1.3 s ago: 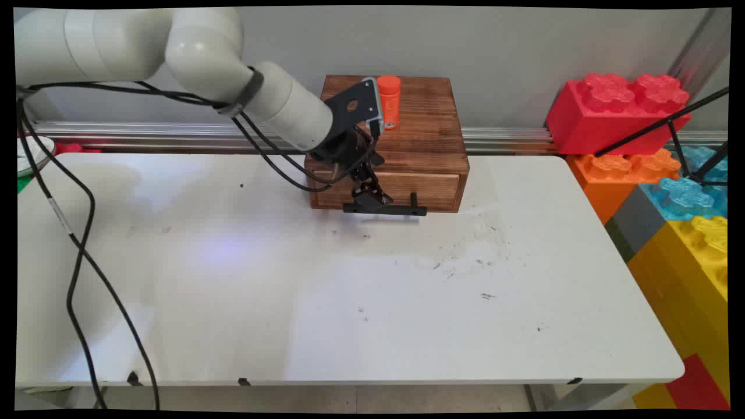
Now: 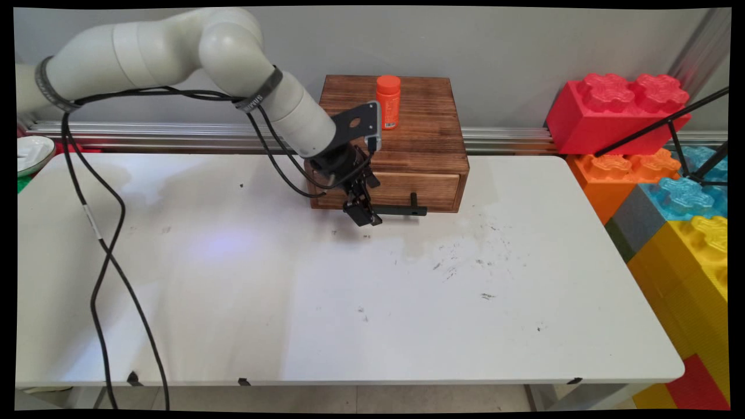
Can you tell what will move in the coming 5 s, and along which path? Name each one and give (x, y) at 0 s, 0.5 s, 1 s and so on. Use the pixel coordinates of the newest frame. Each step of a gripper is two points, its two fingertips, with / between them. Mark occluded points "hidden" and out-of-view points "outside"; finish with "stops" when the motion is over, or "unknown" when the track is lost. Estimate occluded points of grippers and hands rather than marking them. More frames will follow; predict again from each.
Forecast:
wooden drawer with black handle: (388, 164) (388, 164) (388, 164) (388, 164) (388, 165) (388, 170) (388, 177) (388, 188) (389, 199) (389, 209) (390, 218)
small blue box: hidden hidden hidden hidden hidden hidden hidden hidden (398, 180) (398, 189) (398, 198)
orange and black toy: hidden hidden hidden hidden hidden hidden hidden (396, 188) (396, 200) (395, 212) (395, 222)
black robot gripper: (378, 223)/(381, 190) (380, 229)/(382, 194) (382, 235)/(383, 199) (384, 240)/(385, 204) (387, 246)/(387, 209) (389, 257)/(387, 216) (391, 270)/(388, 226) (393, 287)/(389, 241) (395, 305)/(390, 257) (395, 322)/(390, 273) (393, 340)/(388, 288)

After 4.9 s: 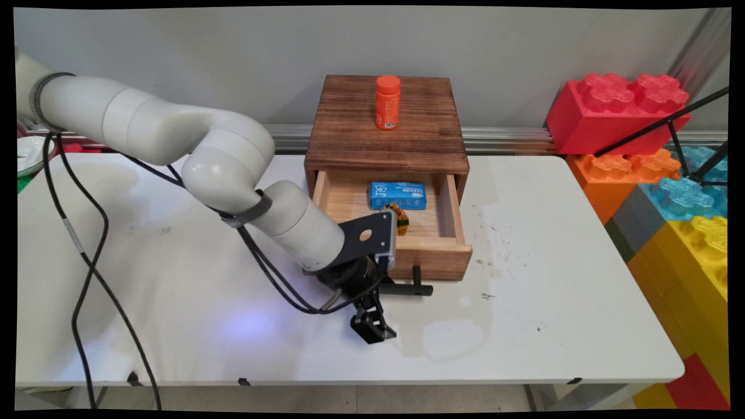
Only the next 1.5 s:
wooden drawer with black handle: (390, 215) (390, 225) (391, 232) (391, 239)
small blue box: (398, 196) (398, 204) (398, 210) (398, 216)
orange and black toy: (395, 219) (395, 230) (395, 238) (395, 246)
black robot gripper: (393, 335)/(389, 284) (391, 351)/(387, 297) (391, 364)/(387, 307) (391, 375)/(387, 317)

